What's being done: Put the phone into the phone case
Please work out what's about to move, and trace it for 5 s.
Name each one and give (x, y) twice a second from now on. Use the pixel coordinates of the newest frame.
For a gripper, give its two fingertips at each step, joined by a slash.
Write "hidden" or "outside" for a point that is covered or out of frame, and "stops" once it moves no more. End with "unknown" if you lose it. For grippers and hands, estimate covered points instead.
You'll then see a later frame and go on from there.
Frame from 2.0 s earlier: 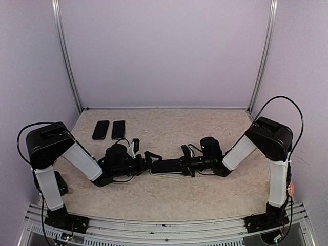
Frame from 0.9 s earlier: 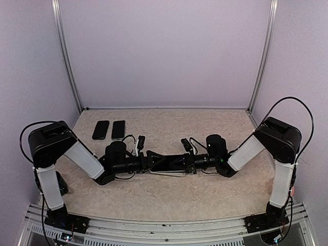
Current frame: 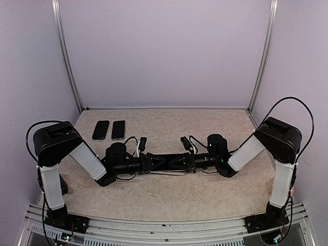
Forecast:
black phone: (168, 162) (168, 162) (168, 161) (169, 160) (169, 161) (170, 161) (169, 164) (169, 164) (172, 158) (175, 160) (177, 160)
pale phone case: (167, 166) (167, 166) (168, 164) (169, 163) (169, 163) (170, 163) (169, 165) (169, 165) (172, 159) (175, 160) (177, 160)
robot's left gripper: (162, 163)/(165, 160) (163, 163)/(165, 161) (164, 161)/(165, 159) (164, 159)/(165, 158) (164, 158)/(165, 157) (164, 159)/(165, 158) (163, 162)/(164, 161) (164, 163)/(164, 162) (167, 156)/(167, 155) (172, 156)/(172, 156) (173, 154)/(173, 154)
robot's right gripper: (170, 165)/(170, 165) (170, 165)/(171, 166) (171, 163)/(171, 164) (172, 161)/(174, 163) (176, 159)/(178, 161) (183, 157)/(185, 160) (188, 150)/(193, 152) (192, 148)/(200, 147) (194, 152)/(200, 149) (196, 160)/(197, 154) (196, 166)/(196, 159)

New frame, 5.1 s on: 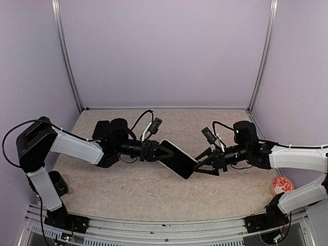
black phone: (177, 159) (176, 158) (175, 158) (175, 159) (175, 159) (175, 159) (174, 158) (172, 154) (172, 148) stops
pale phone case: (177, 159) (176, 158) (175, 158) (175, 159) (175, 159) (175, 159) (174, 158) (172, 154) (172, 148) stops
robot's left gripper: (173, 154)/(173, 154) (170, 152)/(170, 152) (171, 153)/(170, 153) (171, 154)/(171, 154) (172, 153)/(172, 154) (172, 153)/(172, 153) (171, 152)/(171, 152) (168, 147)/(168, 148) (167, 141)/(167, 142) stops
robot's right gripper: (194, 169)/(194, 162) (194, 171)/(192, 166) (193, 168)/(192, 166) (192, 168)/(191, 167) (191, 167)/(191, 166) (191, 166)/(191, 166) (191, 166)/(191, 163) (190, 165)/(191, 161) (188, 162)/(188, 157) (182, 165)/(182, 162) (182, 162)/(182, 161)

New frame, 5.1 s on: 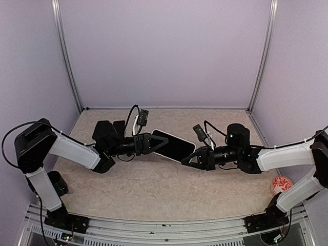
black phone: (173, 147) (172, 154) (172, 159) (171, 160) (172, 164) (173, 166) (174, 165) (177, 156) (179, 147) (179, 145) (176, 145)
pale phone case: (173, 147) (172, 154) (172, 159) (171, 160) (172, 164) (173, 166) (174, 165) (177, 156) (179, 147) (179, 145) (176, 145)
robot's left gripper: (168, 141)/(168, 141) (167, 147)/(167, 148) (168, 154)/(168, 154) (169, 153)/(169, 154) (171, 158)/(171, 158) (173, 160)/(173, 161) (174, 154)/(173, 157) (165, 140)/(167, 142) (173, 147)/(175, 148) stops
robot's right gripper: (182, 162)/(182, 162) (185, 166)/(185, 159) (185, 170)/(186, 163) (184, 173)/(185, 167) (182, 172)/(182, 168) (182, 173)/(182, 171) (182, 173)/(182, 172) (186, 164)/(186, 163) (187, 156)/(187, 155) (184, 155)/(185, 154) (184, 154)/(184, 154)

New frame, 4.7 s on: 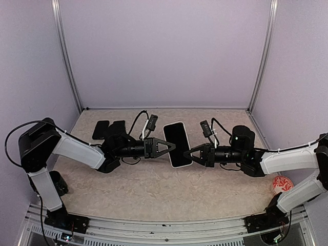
black phone: (178, 145) (175, 145) (168, 140) (159, 126) (150, 123) (145, 126) (141, 126) (138, 126) stops
pale phone case: (178, 145) (175, 145) (168, 140) (159, 126) (150, 123) (145, 126) (141, 127) (138, 127) stops
robot's left gripper: (175, 147)/(175, 147) (174, 147)/(174, 147) (165, 141)/(165, 141) (156, 125)/(157, 125) (145, 124)/(146, 124) (141, 127)/(142, 126) (138, 123)/(139, 122) (134, 128)/(135, 127) stops
robot's right gripper: (184, 154)/(184, 154) (183, 155)/(184, 153) (182, 157)/(188, 151) (187, 153)/(198, 144) (195, 150)/(209, 141) (196, 153)/(210, 144) (196, 155)/(210, 147) (196, 156)/(210, 148) (195, 157)/(209, 149) stops

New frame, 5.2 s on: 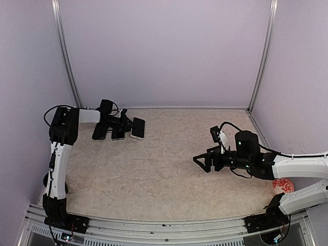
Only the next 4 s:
robot's left gripper: (136, 129)/(137, 127) (137, 128)/(137, 127) (137, 128)/(138, 127) (137, 130)/(139, 126) (133, 130)/(140, 122) (129, 130)/(140, 121) (125, 122)/(138, 115) (111, 129)/(126, 125) (98, 136)/(114, 136)
robot's right gripper: (194, 159)/(207, 151) (193, 159)/(207, 152) (193, 160)/(207, 152) (193, 160)/(207, 152) (193, 159)/(206, 152) (193, 160)/(206, 152) (195, 160)/(210, 152) (208, 144)/(226, 136) (214, 146)/(233, 137)

